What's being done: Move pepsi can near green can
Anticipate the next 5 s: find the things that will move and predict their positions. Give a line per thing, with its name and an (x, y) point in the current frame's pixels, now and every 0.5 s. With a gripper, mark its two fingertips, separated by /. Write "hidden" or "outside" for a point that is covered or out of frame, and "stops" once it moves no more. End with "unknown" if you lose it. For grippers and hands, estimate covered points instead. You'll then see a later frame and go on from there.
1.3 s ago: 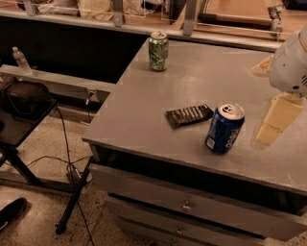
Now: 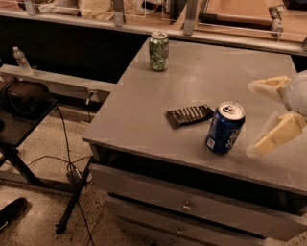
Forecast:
blue pepsi can: (225, 128) (225, 128) (225, 128) (225, 127) (224, 126) (225, 129) (225, 128) (225, 128) (225, 128) (224, 128) (221, 122)
robot gripper: (249, 86)/(250, 152) (242, 92)/(241, 154) (236, 96)/(235, 154) (231, 101)/(229, 149) (227, 109)/(222, 136) (226, 100)/(228, 151) (229, 96)/(230, 154) (225, 98)/(228, 153) (222, 99)/(226, 152) (219, 104)/(218, 139) (215, 99)/(212, 128)

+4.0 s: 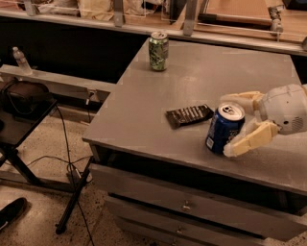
blue pepsi can: (225, 128) (224, 128) (221, 122) (211, 98) (205, 74) (206, 74) (212, 67) (218, 59) (217, 57) (209, 56) (201, 55)
robot gripper: (222, 99)/(226, 152) (219, 104)/(218, 139) (215, 99)/(212, 128) (206, 76)/(202, 104) (202, 51)/(196, 81) (203, 51)/(197, 80) (208, 45)/(201, 73) (214, 39)/(206, 63) (213, 39)/(205, 58) (205, 39)/(197, 55) (197, 39)/(189, 53)

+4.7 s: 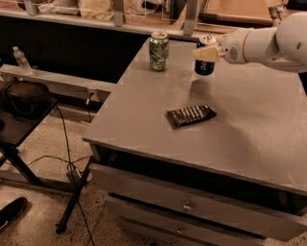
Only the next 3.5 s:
blue pepsi can: (206, 55) (198, 55) (190, 55) (185, 55) stops
robot gripper: (202, 38)/(194, 53) (194, 39)/(187, 53) (186, 39)/(179, 52) (181, 38)/(173, 53) (182, 35)/(169, 56) (185, 34)/(169, 56) (204, 21)/(181, 49) (221, 9)/(194, 42)

